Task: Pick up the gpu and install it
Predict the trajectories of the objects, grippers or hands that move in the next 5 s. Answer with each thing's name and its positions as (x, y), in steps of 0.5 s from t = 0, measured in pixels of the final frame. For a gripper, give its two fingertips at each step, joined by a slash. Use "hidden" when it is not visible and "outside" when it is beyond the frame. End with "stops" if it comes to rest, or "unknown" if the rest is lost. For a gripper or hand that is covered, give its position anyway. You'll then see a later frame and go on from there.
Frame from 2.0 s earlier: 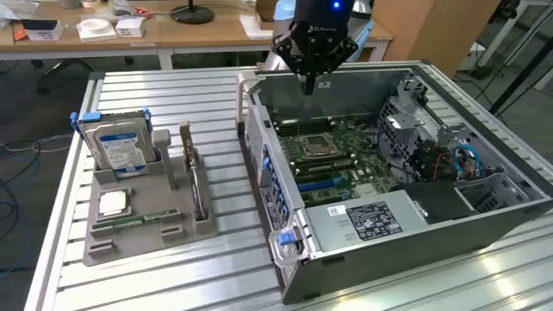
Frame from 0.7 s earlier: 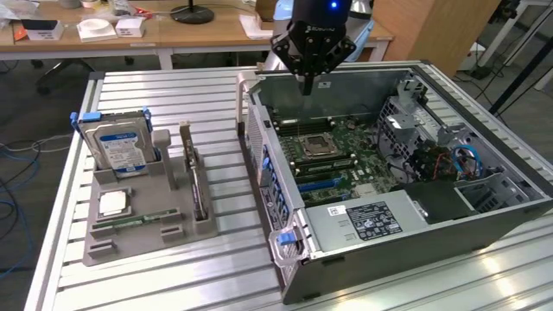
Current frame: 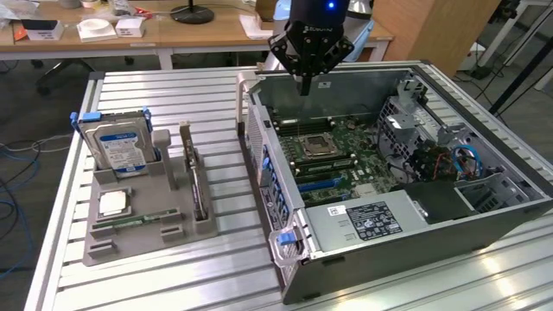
gripper: (302, 92)/(301, 92) (300, 93)/(300, 93) (299, 93)/(298, 93) (297, 93)/(297, 93) (295, 94)/(295, 94) (293, 94)/(293, 94) (292, 94)/(291, 94) (290, 94)/(290, 94) stops

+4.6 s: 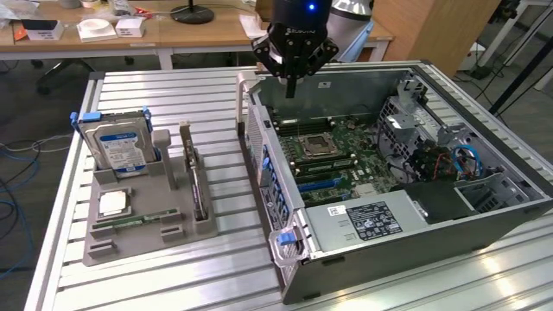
gripper: (287, 95)/(287, 95) (286, 95)/(286, 95) (284, 95)/(284, 95) (282, 96)/(282, 96) (280, 96)/(279, 96) (277, 96)/(277, 96) (275, 96)/(274, 96) (272, 97)/(272, 97) (270, 97)/(269, 97) (267, 97)/(267, 97) (265, 98)/(265, 98)

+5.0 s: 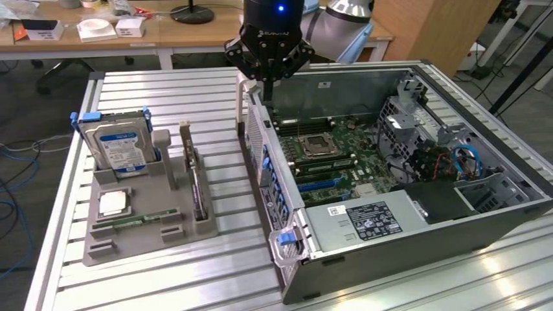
gripper: (265, 98)/(265, 98) (263, 98)/(263, 98) (261, 98)/(261, 98) (259, 99)/(259, 99) (257, 99)/(256, 99) (255, 99)/(254, 99) (253, 100)/(252, 100) (250, 100)/(250, 100) (248, 100)/(247, 100) (245, 101)/(244, 101) (241, 101)/(241, 101)

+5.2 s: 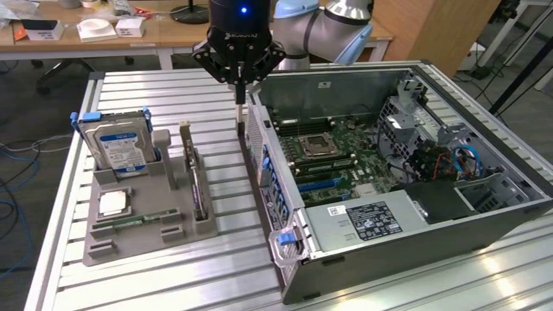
gripper: (240, 101)/(239, 101) (235, 102)/(235, 102) (230, 102)/(230, 102) (226, 103)/(226, 103) (221, 103)/(221, 103) (217, 103)/(216, 104) (212, 104)/(212, 104) (207, 105)/(207, 105) (203, 105)/(202, 105) (197, 106)/(197, 106) (193, 106)/(193, 106)

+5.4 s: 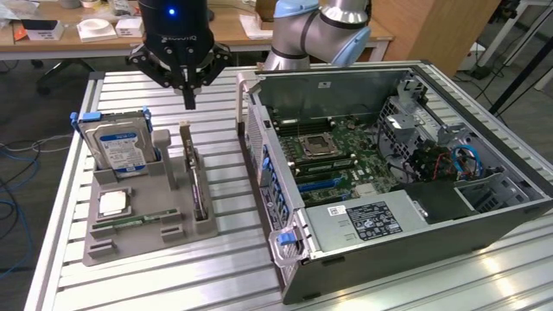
gripper: (190, 106)/(190, 106) (189, 106)/(189, 106) (188, 107)/(188, 107) (187, 107)/(186, 107) (186, 107)/(186, 107) (186, 107)/(186, 107) (188, 107)/(184, 107) (195, 106)/(177, 107) (199, 106)/(173, 107) (199, 109)/(174, 110) (199, 112)/(174, 113)

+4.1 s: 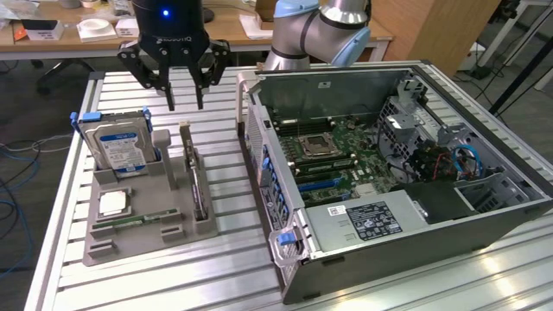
gripper: (199, 107)/(173, 108) (199, 109)/(174, 111) (200, 113)/(174, 114) (200, 117)/(175, 119) (201, 122)/(176, 124) (201, 124)/(176, 126) (201, 126)/(176, 127) (202, 129)/(176, 130) (202, 132)/(177, 133) (202, 135)/(177, 137) (203, 138)/(178, 140)

